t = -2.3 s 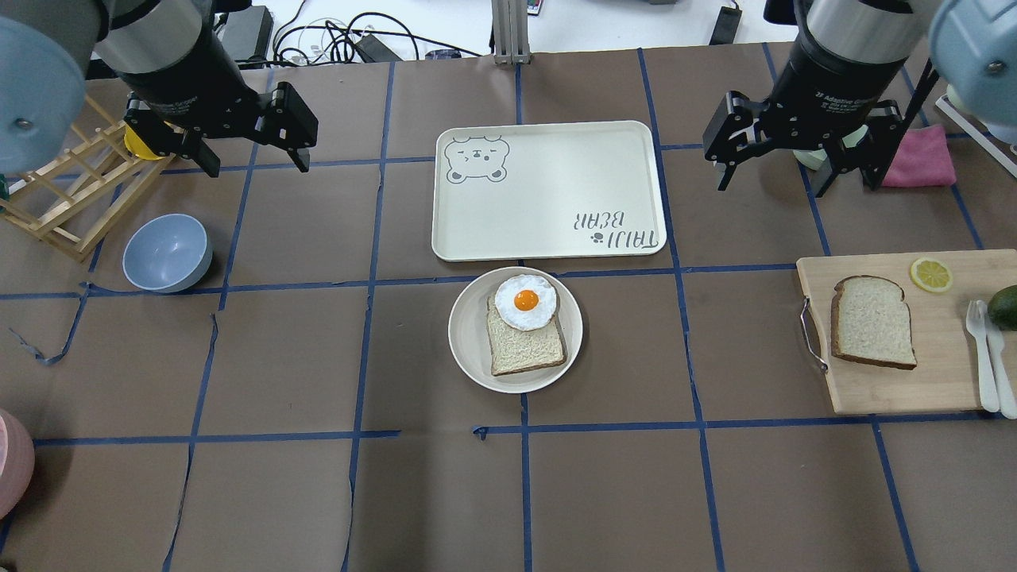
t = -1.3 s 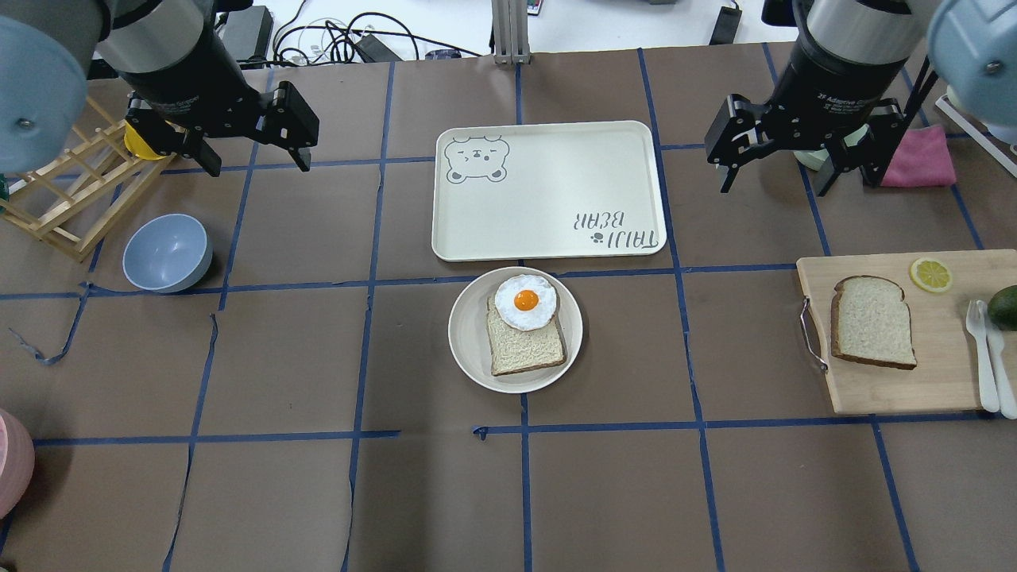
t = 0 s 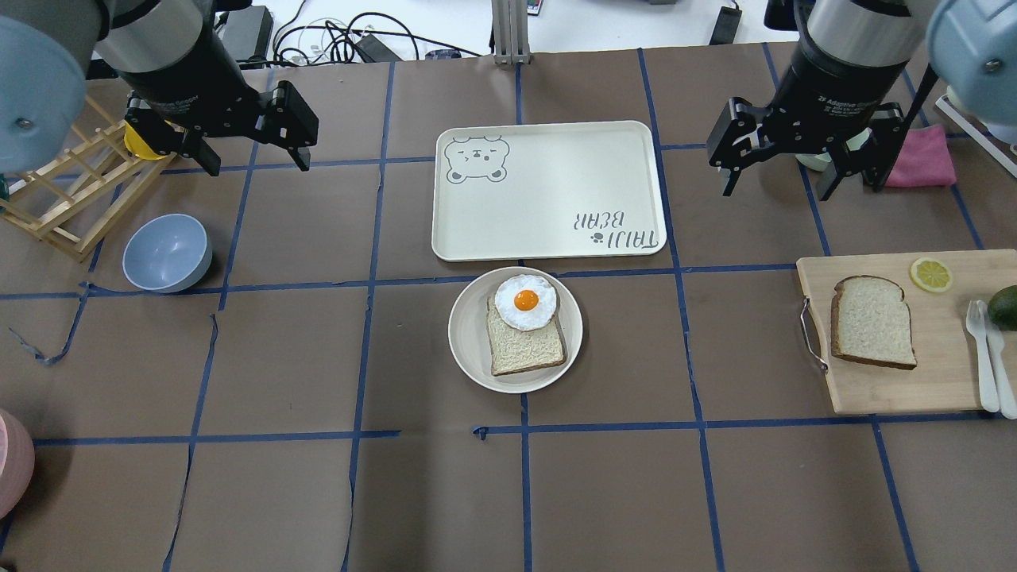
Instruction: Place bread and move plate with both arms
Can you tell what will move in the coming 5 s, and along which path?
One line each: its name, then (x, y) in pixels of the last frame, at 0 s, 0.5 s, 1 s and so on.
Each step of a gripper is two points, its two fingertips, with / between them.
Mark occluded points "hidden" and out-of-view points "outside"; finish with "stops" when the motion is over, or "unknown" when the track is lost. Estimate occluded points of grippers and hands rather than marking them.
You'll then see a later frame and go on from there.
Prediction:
robot's right gripper: (728, 190)/(816, 194) (729, 192)/(817, 197) (728, 197)/(815, 202) (730, 197)/(817, 202) (762, 185)/(850, 193) (864, 191)/(952, 208) (850, 219)/(925, 237) (833, 239)/(897, 261) (825, 262)/(877, 281) (825, 273)/(874, 290) (837, 285)/(862, 294)

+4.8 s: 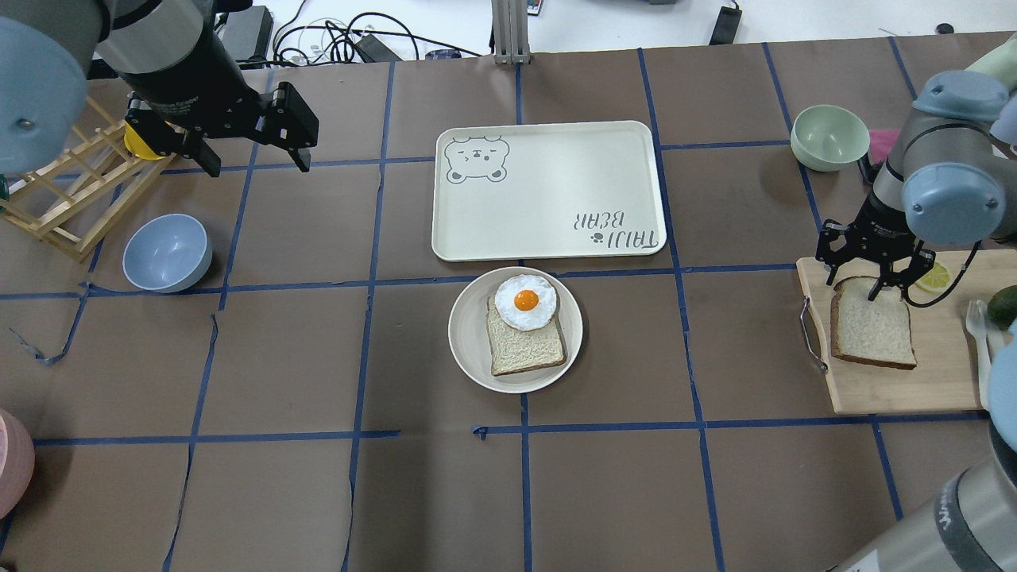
bread slice with dark crust: (872, 321) (879, 323) (885, 325) (891, 327) (890, 314) (884, 305) (873, 298) (816, 282) (720, 274) (606, 284) (557, 301)
robot's right gripper: (831, 279)/(872, 294) (840, 287)/(860, 294) (850, 290)/(858, 293) (860, 287)/(860, 287) (875, 270)/(875, 270) (896, 270)/(896, 270) (905, 256)/(906, 256) (845, 241)/(845, 241) (728, 233)/(728, 234) (600, 244)/(600, 245) (544, 275)/(544, 275)

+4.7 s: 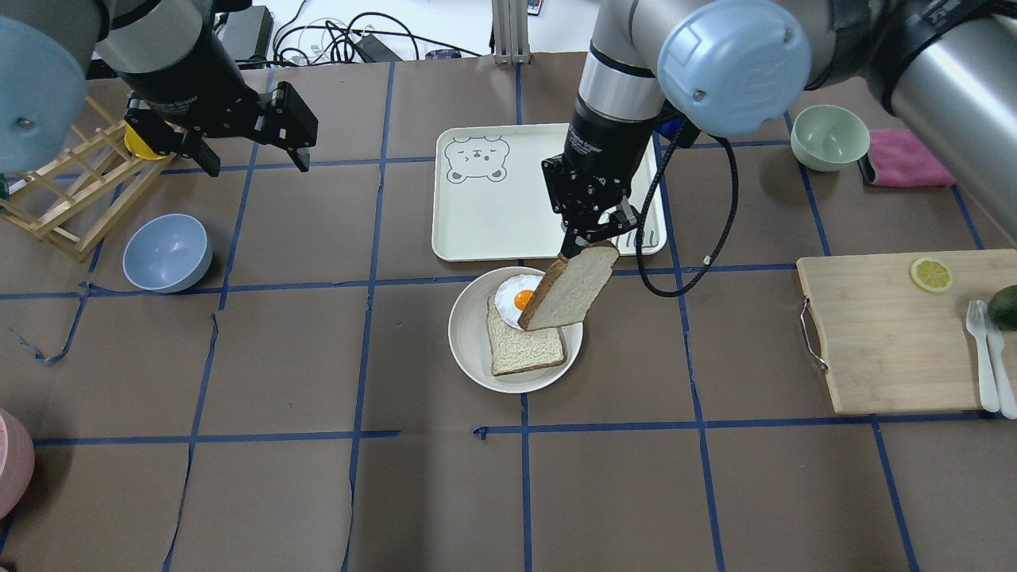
bread slice with dark crust: (569, 288) (552, 307) (536, 326) (539, 322) (542, 318) (533, 308) (515, 298) stops
robot's right gripper: (572, 254)/(572, 254) (538, 284)/(538, 285) (539, 299)/(539, 299) (548, 296)/(548, 296) (532, 279)/(532, 279) (518, 269)/(518, 269) (508, 263)/(525, 278) (518, 217)/(571, 252) (627, 165)/(695, 187) (715, 176)/(798, 183) (733, 197)/(821, 199)

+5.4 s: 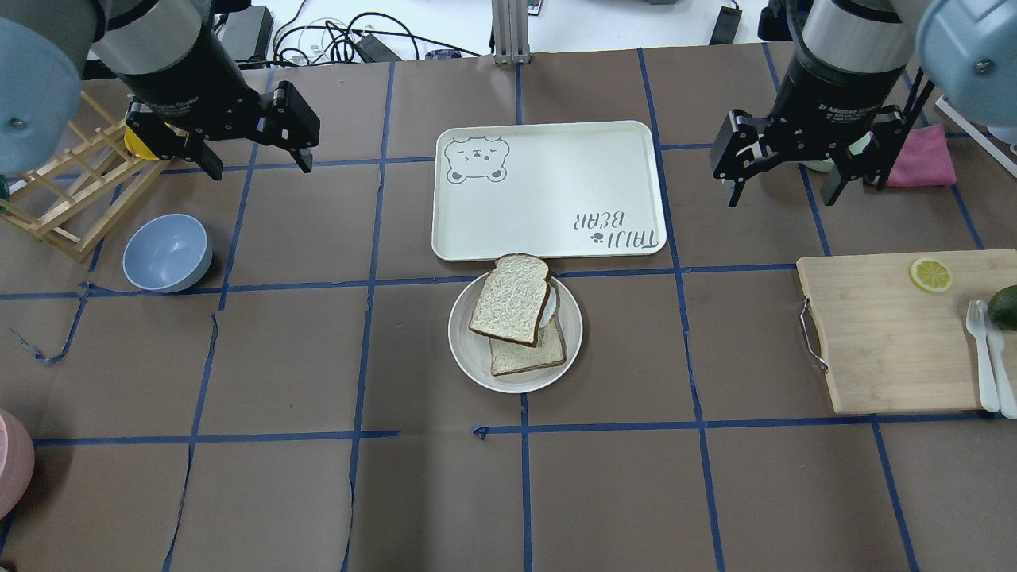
bread slice with dark crust: (512, 299) (512, 299) (512, 299) (512, 299) (512, 299) (512, 299) (509, 299) (505, 299) (506, 290) (514, 278) (521, 243)
round white plate: (515, 329) (515, 329) (515, 329) (515, 329) (515, 329) (515, 329) (513, 329) (511, 330) (514, 322) (520, 309) (526, 273)
pale bread slice: (524, 334) (524, 334) (524, 334) (524, 334) (524, 334) (524, 334) (523, 334) (520, 334) (524, 325) (530, 312) (535, 277)
fried egg: (526, 302) (526, 302) (526, 302) (526, 302) (526, 302) (526, 302) (524, 302) (522, 302) (522, 293) (528, 281) (533, 247)
robot's left gripper: (224, 172)/(306, 164) (229, 178)/(310, 167) (279, 210)/(351, 192) (359, 264)/(420, 245) (393, 317)/(450, 300) (403, 335)/(456, 319) (414, 338)/(462, 325) (437, 337)/(458, 331) (450, 332)/(455, 330) (458, 313)/(460, 312) (459, 285)/(462, 284)

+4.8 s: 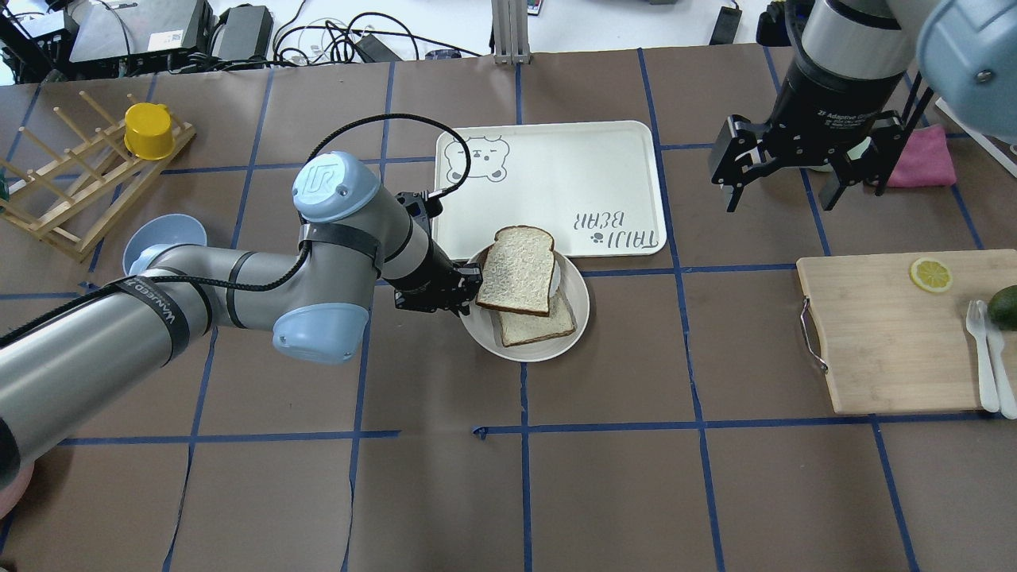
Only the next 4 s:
bread slice with dark crust: (518, 270) (525, 203) (530, 155) stops
round white plate: (523, 300) (530, 231) (537, 182) (540, 179) stops
pale bread slice: (532, 304) (539, 236) (544, 188) (547, 184) stops
fried egg: (531, 273) (536, 208) (541, 161) stops
robot's left gripper: (459, 301)/(462, 300) (461, 246)/(464, 245) (474, 186)/(476, 185) (480, 184)/(483, 183) (478, 184)/(487, 181) (435, 163)/(483, 148) (328, 130)/(400, 132) (210, 148)/(298, 153) (229, 147)/(312, 149)
robot's right gripper: (732, 205)/(820, 204) (726, 203)/(813, 203) (725, 198)/(813, 199) (727, 198)/(815, 197) (728, 200)/(816, 199) (723, 186)/(811, 188) (716, 185)/(803, 189) stops

